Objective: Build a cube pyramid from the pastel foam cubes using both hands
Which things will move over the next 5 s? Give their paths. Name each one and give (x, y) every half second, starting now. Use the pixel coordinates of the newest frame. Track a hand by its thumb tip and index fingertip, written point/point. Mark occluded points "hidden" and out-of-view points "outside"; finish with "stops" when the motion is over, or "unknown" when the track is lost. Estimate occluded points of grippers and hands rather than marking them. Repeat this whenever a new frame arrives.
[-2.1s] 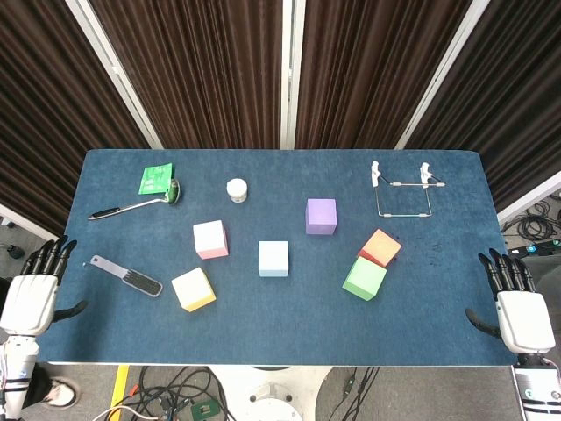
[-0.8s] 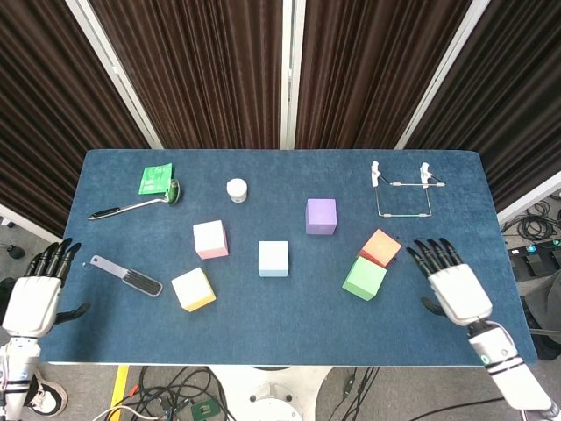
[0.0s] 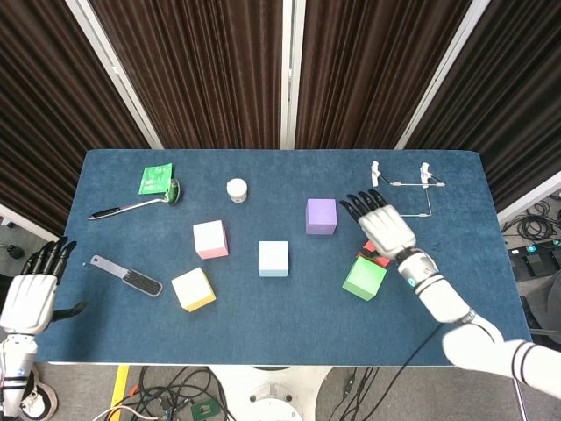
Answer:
purple foam cube: (321, 217) (321, 217) (322, 218) (316, 222) (309, 249) (306, 254) (305, 256) stops
right robot hand: (361, 251)/(340, 202) (331, 237)/(315, 189) (325, 232)/(312, 188) (322, 236)/(308, 190) (316, 262)/(297, 218) (312, 269)/(293, 224) (310, 271)/(293, 226) (308, 273)/(294, 227) stops

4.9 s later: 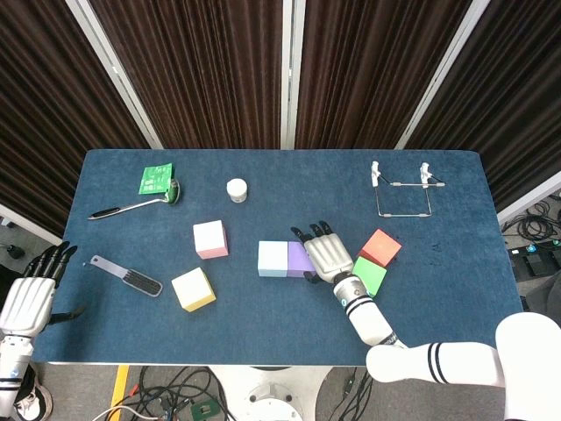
pink foam cube: (210, 239) (210, 239) (210, 239) (210, 239) (210, 239) (210, 239) (210, 239) (210, 239) (212, 240) (217, 243) (228, 262)
left robot hand: (85, 308)/(77, 246) (85, 308)/(77, 246) (85, 308)/(78, 246) (86, 308)/(78, 247) (94, 305)/(86, 242) (127, 293)/(124, 228) (185, 274)/(195, 214) (209, 265)/(220, 208) (209, 261)/(216, 206) (219, 258)/(221, 207) (229, 278)/(239, 227)
right robot hand: (304, 274)/(291, 228) (304, 275)/(290, 229) (305, 278)/(290, 231) (306, 277)/(291, 229) (309, 271)/(296, 219) (340, 257)/(338, 200) (408, 243)/(423, 186) (435, 240)/(457, 182) (433, 243)/(452, 182) stops

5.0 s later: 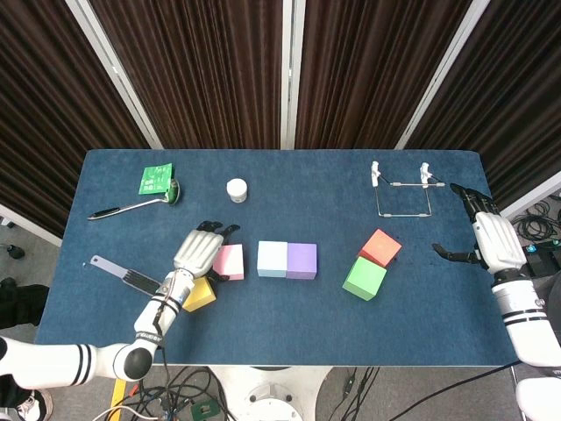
pink foam cube: (228, 262) (237, 261) (241, 260) stops
left robot hand: (229, 278)/(239, 227) (238, 275)/(248, 225) (242, 275)/(254, 225) (244, 273)/(255, 225) (244, 273)/(253, 224) (245, 274)/(255, 225) (245, 275)/(255, 225) (244, 276)/(256, 226) (246, 277)/(258, 226) (245, 278)/(258, 226) (231, 278)/(244, 220)
right robot hand: (432, 245)/(451, 185) (431, 249)/(447, 189) (433, 249)/(450, 190) (434, 250)/(451, 191) (434, 251)/(451, 192) (436, 252)/(451, 193) (436, 253)/(451, 194) (436, 255)/(451, 195) (436, 255)/(451, 196) (438, 255)/(453, 196) (442, 254)/(457, 195)

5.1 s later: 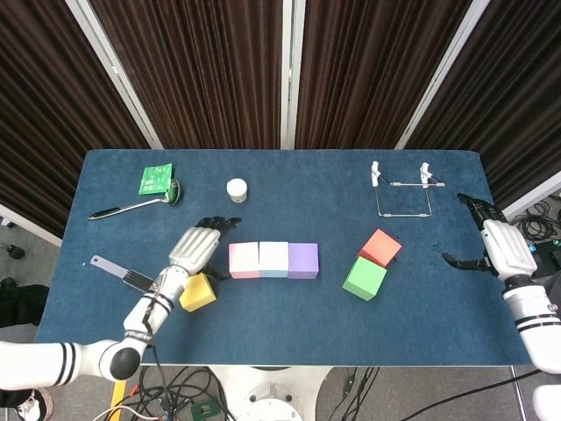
yellow foam cube: (194, 289) (194, 289) (194, 289) (194, 289) (193, 288) (196, 277) (218, 257) (249, 249) (256, 249) stops
left robot hand: (228, 278)/(241, 219) (190, 297)/(193, 237) (194, 308)/(190, 249) (194, 308)/(187, 251) (196, 305)/(187, 250) (197, 295)/(192, 240) (218, 276)/(221, 219) (246, 267)/(255, 211) (252, 267)/(265, 212) stops
right robot hand: (443, 254)/(458, 195) (440, 253)/(454, 193) (443, 254)/(459, 194) (446, 255)/(463, 195) (446, 255)/(462, 196) (447, 256)/(463, 196) (451, 255)/(467, 196) (458, 254)/(478, 196) (458, 257)/(478, 200) (456, 261)/(472, 203) (455, 262)/(471, 204)

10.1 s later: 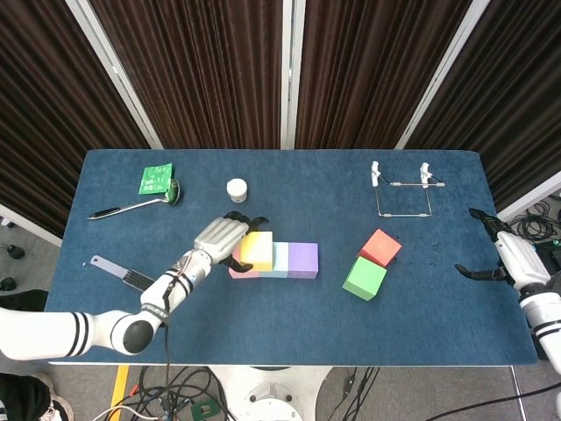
left robot hand: (252, 267)/(268, 221) (251, 266)/(266, 220) (251, 266)/(266, 220) (249, 268)/(266, 222) (229, 273)/(246, 222) (175, 260)/(178, 204) (142, 249)/(135, 190) (133, 248)/(123, 187) (128, 248)/(117, 189) (130, 250)/(119, 192) (131, 251)/(119, 193)
right robot hand: (455, 265)/(469, 210) (457, 266)/(471, 210) (455, 267)/(469, 211) (454, 268)/(467, 213) (451, 269)/(462, 212) (439, 279)/(436, 222) (419, 287)/(396, 237) (398, 289)/(362, 247) (384, 292)/(347, 253) (379, 294)/(342, 256) (378, 294)/(343, 253)

